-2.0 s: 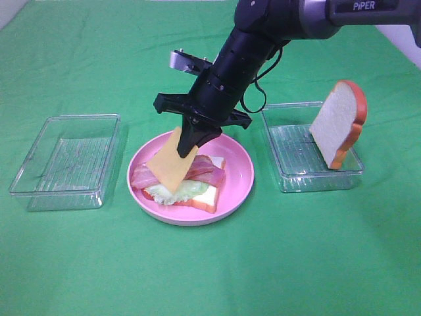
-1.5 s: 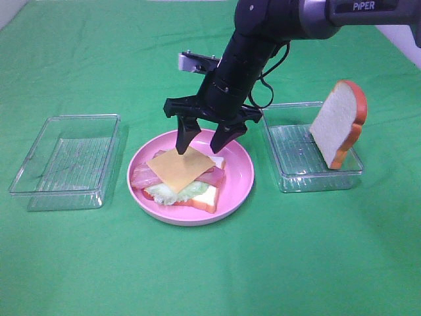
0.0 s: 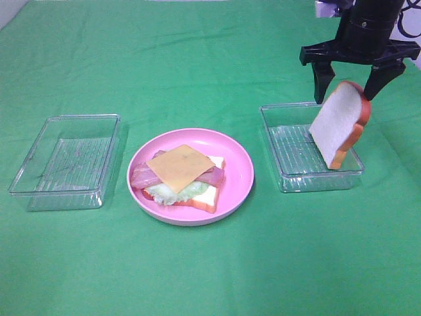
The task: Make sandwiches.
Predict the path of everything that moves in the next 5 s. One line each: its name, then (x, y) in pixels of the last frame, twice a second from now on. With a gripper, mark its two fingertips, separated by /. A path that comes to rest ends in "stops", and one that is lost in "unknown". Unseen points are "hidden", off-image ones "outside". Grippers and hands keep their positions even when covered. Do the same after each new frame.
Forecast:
white bread slice: (340, 124) (339, 124) (338, 124) (338, 124) (337, 124) (336, 124) (326, 103) (271, 98) (206, 125) (177, 136) (157, 144)
black robot gripper: (319, 103)/(368, 99) (321, 102)/(368, 98) (322, 100)/(369, 96) (324, 97)/(368, 93) (331, 101)/(360, 97) (338, 104)/(353, 100) (332, 82)/(347, 78) (284, 75)/(299, 75) (224, 103)/(238, 109) (199, 119)/(212, 127) (182, 130)/(194, 141)

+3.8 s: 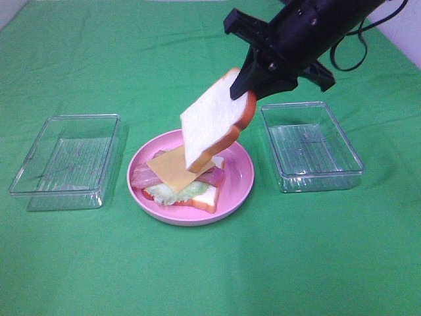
white bread slice: (217, 120) (189, 132) (160, 143) (161, 146) (170, 152) (175, 159) (178, 163) stops
black robot gripper: (234, 97)/(249, 101) (209, 113)/(223, 120) (185, 128)/(197, 138) (186, 133)/(197, 144) (192, 138)/(205, 149) (188, 140)/(216, 163) (196, 149)/(227, 171) (219, 138)/(255, 151) (268, 130)/(299, 138) (337, 166)/(342, 175) outside

